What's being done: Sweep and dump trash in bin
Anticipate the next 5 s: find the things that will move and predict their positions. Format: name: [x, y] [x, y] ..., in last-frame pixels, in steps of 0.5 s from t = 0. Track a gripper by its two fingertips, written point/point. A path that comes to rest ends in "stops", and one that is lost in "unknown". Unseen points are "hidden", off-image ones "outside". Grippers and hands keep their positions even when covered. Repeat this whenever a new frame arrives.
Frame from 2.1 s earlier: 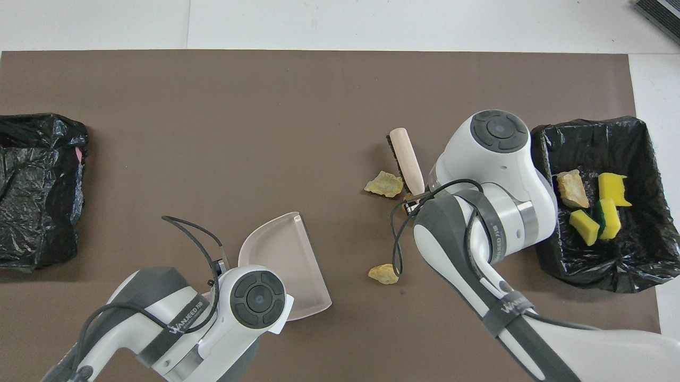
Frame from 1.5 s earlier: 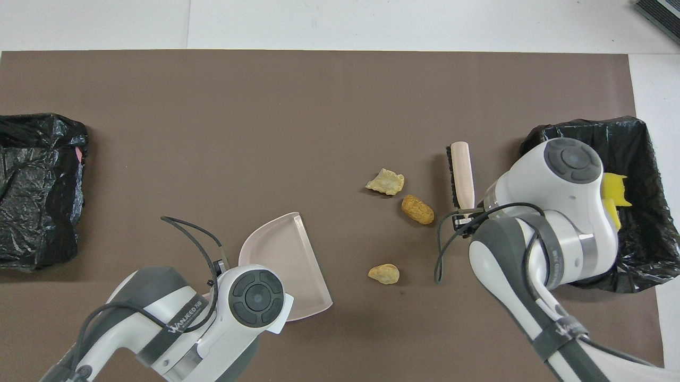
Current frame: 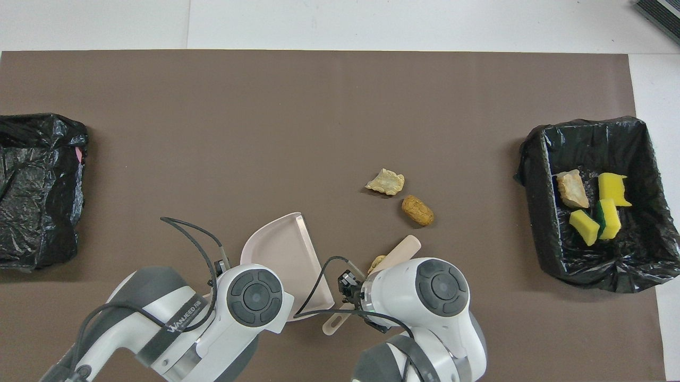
beige hand brush: [371, 284] [363, 233] [383, 213] [430, 198] [450, 195] [439, 205] [382, 234] [329, 266] [317, 264] [345, 268] [366, 295]
pale angular food scrap: [385, 183] [385, 168] [388, 170] [389, 170] [388, 168] [382, 172] [340, 203] [299, 236] stops
brown oblong nugget: [418, 210] hidden hidden [418, 210] [418, 210] [412, 213] [366, 240] [321, 266] hidden [322, 270] [318, 269]
pale rounded food scrap: [380, 265] hidden [360, 244] [361, 245] [361, 245] [361, 243] [348, 255] [307, 290] stops
robot's right gripper: [357, 308]/[349, 300] [344, 254]/[336, 246] [362, 239]/[353, 231] [433, 226]/[422, 224] [489, 214]/[479, 219] [461, 219]/[452, 225] [394, 254]/[385, 259] [340, 290]/[329, 293] [322, 291]/[311, 293] [369, 293]/[357, 294] [381, 325]/[370, 328]

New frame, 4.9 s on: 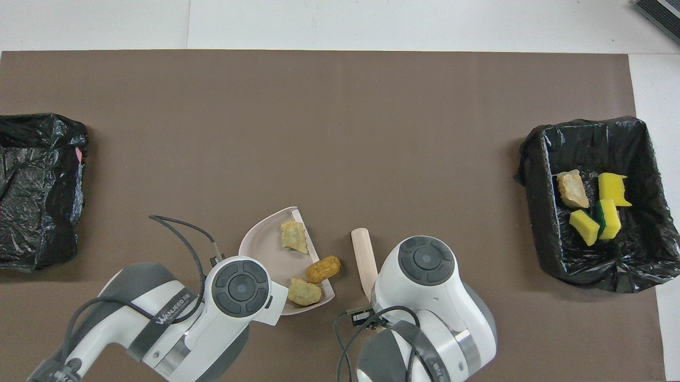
beige dustpan: [267, 266] [267, 266] [266, 267] [241, 249] [178, 213] [73, 183] [12, 178] hidden hidden hidden hidden
beige hand brush: [373, 293] [335, 303] [363, 281] [377, 273] [358, 289] [326, 317] [315, 320] [310, 318] stops
pale angular food scrap: [294, 237] [295, 237] [296, 240] [277, 220] [220, 180] [119, 144] [26, 141] [0, 162] [3, 169] [9, 164] [16, 167]
brown oblong nugget: [322, 270] [298, 267] [295, 269] [271, 251] [214, 216] [115, 184] [25, 176] [0, 190] [8, 193] [19, 186] [27, 185]
pale rounded food scrap: [304, 292] [295, 291] [292, 294] [265, 276] [207, 244] [111, 217] [24, 205] hidden hidden hidden [18, 227]
robot's left gripper: [231, 294]/[226, 282] [231, 294]/[226, 282] [229, 292]/[225, 279] [202, 263]/[200, 249] [130, 234]/[126, 217] outside outside outside outside outside outside
robot's right gripper: [386, 322]/[375, 324] [341, 336]/[330, 339] [374, 312]/[362, 314] [391, 302]/[379, 303] [367, 316]/[355, 317] [331, 352]/[320, 353] [323, 348]/[312, 348] [319, 348]/[308, 348] [327, 345]/[295, 345] [362, 301]/[316, 304] [417, 245]/[370, 254]

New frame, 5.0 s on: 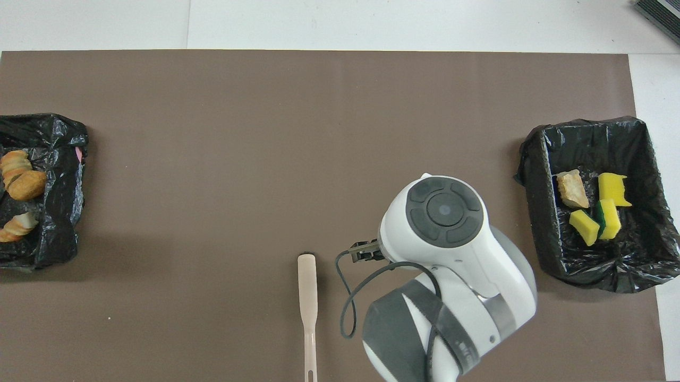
beige dustpan: hidden [35, 169] [126, 160] [232, 152] [287, 150] [310, 155] [318, 159] stops
robot's left gripper: outside outside [84, 198]/[73, 185] [205, 201]/[190, 195] [291, 180]/[277, 179] [322, 188]/[308, 188] [326, 187]/[308, 187] [304, 165]/[261, 169] [194, 168]/[142, 171] [82, 214]/[18, 207] [56, 205]/outside
robot's right gripper: [417, 245]/[370, 254] [497, 191]/[452, 204] [570, 172]/[522, 179] [641, 166]/[586, 169] [668, 180]/[609, 179] [676, 179]/[616, 177] [675, 181]/[616, 179] [667, 180]/[610, 178] stops

